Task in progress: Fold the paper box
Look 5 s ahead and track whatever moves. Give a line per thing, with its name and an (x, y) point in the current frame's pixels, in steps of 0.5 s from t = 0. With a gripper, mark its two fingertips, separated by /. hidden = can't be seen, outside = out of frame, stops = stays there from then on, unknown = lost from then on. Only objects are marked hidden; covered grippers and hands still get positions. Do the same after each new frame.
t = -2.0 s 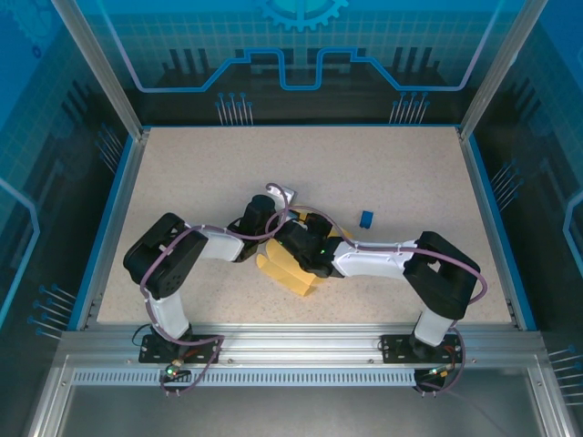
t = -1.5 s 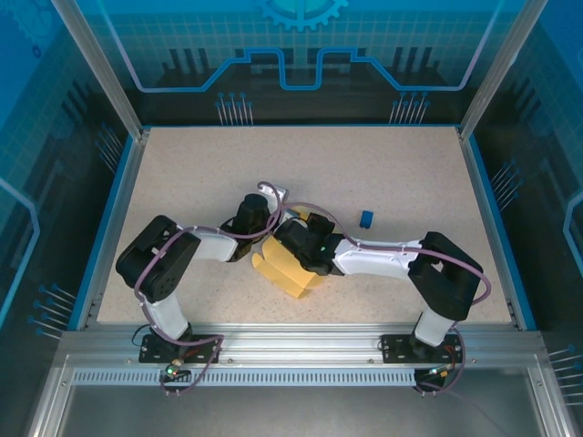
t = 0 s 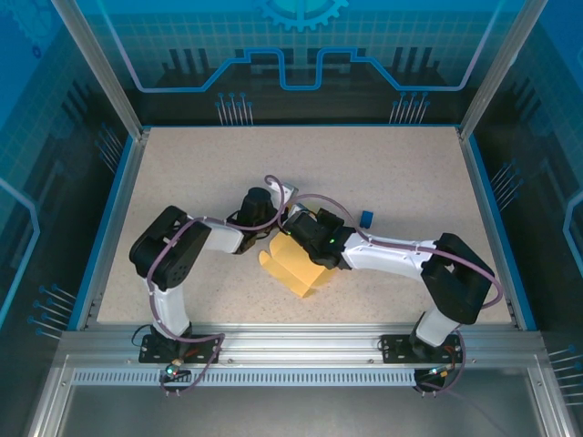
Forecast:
robot's left gripper: (295, 207)/(308, 214) (300, 208)/(305, 211) (299, 210)/(301, 210) (291, 207)/(304, 212) (288, 214)/(304, 222) (293, 218)/(306, 226) (295, 224)/(304, 230) (296, 221)/(301, 224) (297, 218)/(300, 219) (298, 215)/(300, 216) (291, 212)/(302, 216)

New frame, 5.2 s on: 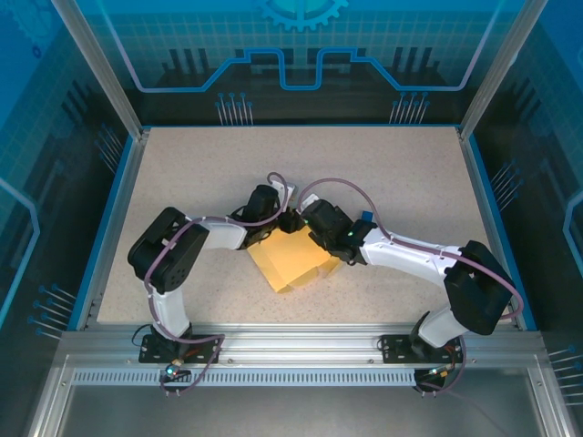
robot's left gripper: (291, 209)/(304, 214) (294, 206)/(306, 212) (298, 209)/(303, 211) (293, 207)/(303, 211) (291, 208)/(303, 216) (290, 214)/(303, 223) (293, 222)/(301, 228) (297, 223)/(301, 226) (296, 225)/(299, 227) (291, 220)/(294, 221) (277, 210)/(279, 210)
robot's right gripper: (327, 220)/(327, 220) (326, 222)/(326, 221) (322, 221)/(322, 221) (321, 220)/(322, 220) (322, 224)/(322, 224) (324, 226)/(324, 226) (324, 227)/(324, 226) (324, 226)/(324, 226) (324, 226)/(324, 226) (320, 225)/(330, 217) (334, 215)/(353, 205)

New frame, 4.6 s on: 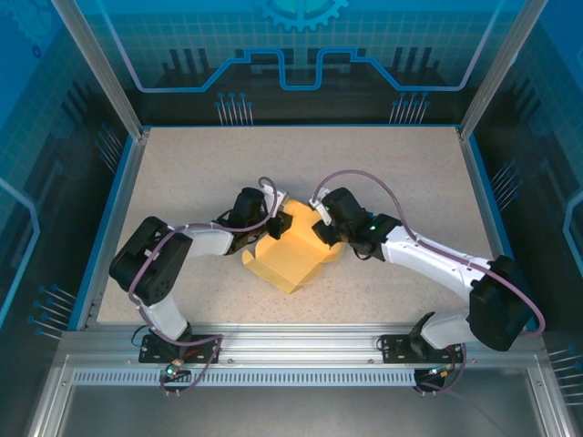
yellow paper box: (295, 244) (293, 237) stops
robot's left gripper: (289, 216)/(291, 218) (275, 211)/(278, 212) stops
robot's right gripper: (320, 225)/(331, 216) (334, 215)/(353, 205) (305, 233)/(321, 224) (319, 225)/(335, 218) (325, 220)/(343, 213) (314, 220)/(327, 214) (309, 219)/(322, 212) (320, 235)/(337, 229) (319, 241)/(336, 237) (305, 232)/(320, 228) (305, 234)/(319, 230)

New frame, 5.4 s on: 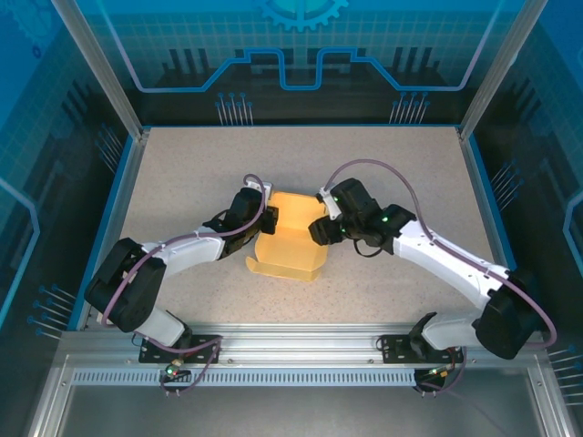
robot's right gripper: (315, 230)/(330, 222) (348, 224)/(361, 219) (337, 233)/(346, 230) (328, 228)/(338, 224) (322, 224)/(329, 220) (320, 218)/(330, 215) (324, 218)/(332, 215) (320, 217)/(331, 214) (321, 217)/(330, 214) (325, 217)/(331, 215) (325, 219)/(338, 216)

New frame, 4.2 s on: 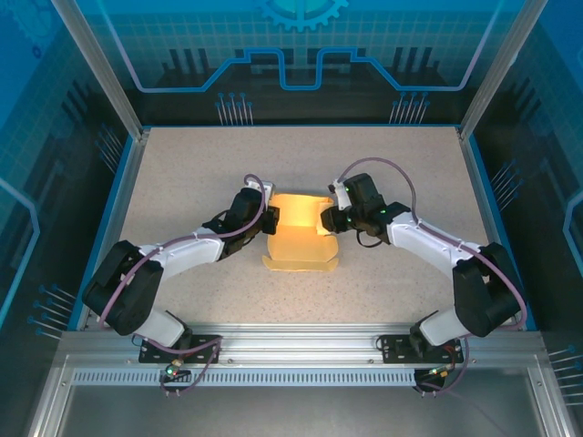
robot's left gripper: (272, 210)/(275, 211) (272, 210)/(275, 211) (272, 211)/(275, 212) (272, 211)/(275, 212) (272, 211)/(275, 212) (273, 212)/(277, 212) (275, 212)/(279, 213) (275, 212)/(278, 213) (275, 213)/(278, 214) (277, 218)/(280, 219) (283, 228)/(286, 229)
robot's right gripper: (325, 218)/(333, 216) (324, 218)/(333, 215) (320, 220)/(333, 215) (317, 222)/(329, 218) (319, 220)/(328, 217) (328, 217)/(333, 215) (332, 215)/(337, 213) (329, 214)/(338, 211) (316, 210)/(336, 205) (330, 205)/(351, 199) (340, 218)/(361, 213)

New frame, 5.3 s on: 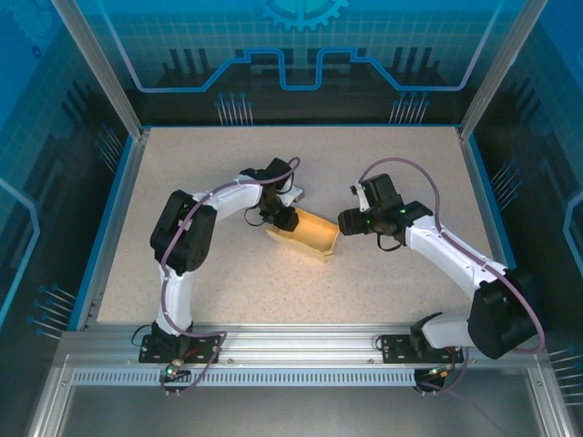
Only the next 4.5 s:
yellow paper box: (305, 233) (306, 234) (307, 234) (308, 235) (311, 233) (315, 231) (324, 225) (324, 225) (324, 225) (317, 229)
robot's left gripper: (285, 226)/(292, 229) (287, 202)/(301, 208) (245, 204)/(262, 206) (244, 245)/(260, 244) (259, 244)/(274, 243) (266, 238)/(281, 236) (283, 210)/(298, 208) (279, 217)/(294, 215) (270, 218)/(285, 215) (259, 219)/(275, 217)
robot's right gripper: (344, 222)/(365, 218) (349, 220)/(370, 217) (349, 221)/(369, 219) (349, 221)/(370, 219) (351, 220)/(371, 218) (351, 219)/(371, 218) (353, 219)/(372, 218) (341, 225)/(356, 226) (331, 207)/(348, 205) (327, 219)/(341, 218)

